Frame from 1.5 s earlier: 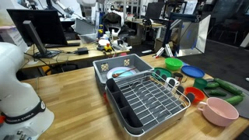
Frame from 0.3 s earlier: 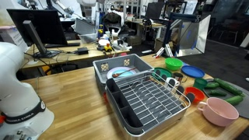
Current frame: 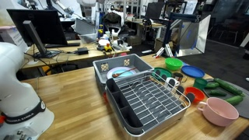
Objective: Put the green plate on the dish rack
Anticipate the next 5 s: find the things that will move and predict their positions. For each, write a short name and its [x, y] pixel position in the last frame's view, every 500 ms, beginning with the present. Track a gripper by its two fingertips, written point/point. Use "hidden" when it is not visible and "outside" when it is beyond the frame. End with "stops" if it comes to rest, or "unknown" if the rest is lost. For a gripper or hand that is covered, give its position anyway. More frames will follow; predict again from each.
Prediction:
gripper: outside/[246, 58] outside/[244, 54] [235, 44]/[222, 43] [207, 51]/[198, 49] [205, 51]/[196, 49] [204, 51]/[195, 49] [192, 50]/[183, 48] [183, 59]/[176, 57] [181, 61]/[175, 59] [180, 64]/[173, 62] [178, 69]/[170, 69]

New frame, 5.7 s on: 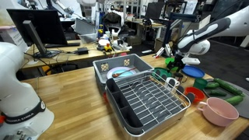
dark green plate: [161, 73] [161, 73] [160, 73] [160, 73] [160, 73] [160, 75] [160, 74] [161, 74] [161, 73] [160, 71] [160, 68]
gripper: [177, 72]/[169, 72] [176, 73]/[167, 74] [176, 74]/[168, 75] [176, 75]/[169, 76] [173, 75]/[170, 76] [170, 75]/[170, 75] [170, 75]/[170, 75] [171, 75]/[170, 75] [171, 73]/[170, 73] [170, 72]/[169, 72] [170, 70]/[169, 69]

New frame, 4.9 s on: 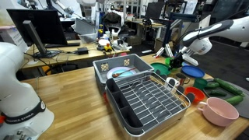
dark green plate: [160, 69] [160, 64] [158, 58] [154, 58] [150, 58] [145, 59] [146, 61] [146, 63] [144, 69] [144, 72] [143, 73]
gripper: [170, 70]/[169, 70] [170, 65]/[170, 65] [168, 60]/[168, 60] [164, 52]/[164, 51] [160, 47]/[160, 47] [155, 52]/[154, 52] [156, 54]/[155, 54] [154, 55]/[154, 55] [150, 58]/[149, 58] [146, 58]/[146, 59] [145, 59]/[145, 60]

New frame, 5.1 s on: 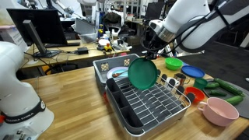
dark green plate: [143, 73] [141, 74] [139, 74] [139, 75] [140, 77] [140, 78] [140, 80] [143, 82] stops
gripper: [145, 59]/[145, 60] [145, 55]/[145, 56] [139, 59]/[139, 60] [139, 59]/[140, 60] [138, 61]/[138, 62] [138, 63]/[138, 64] [141, 66]/[141, 67] [144, 70]/[145, 76] [144, 54]/[144, 68] [145, 48]/[144, 63] [144, 49]/[144, 65]

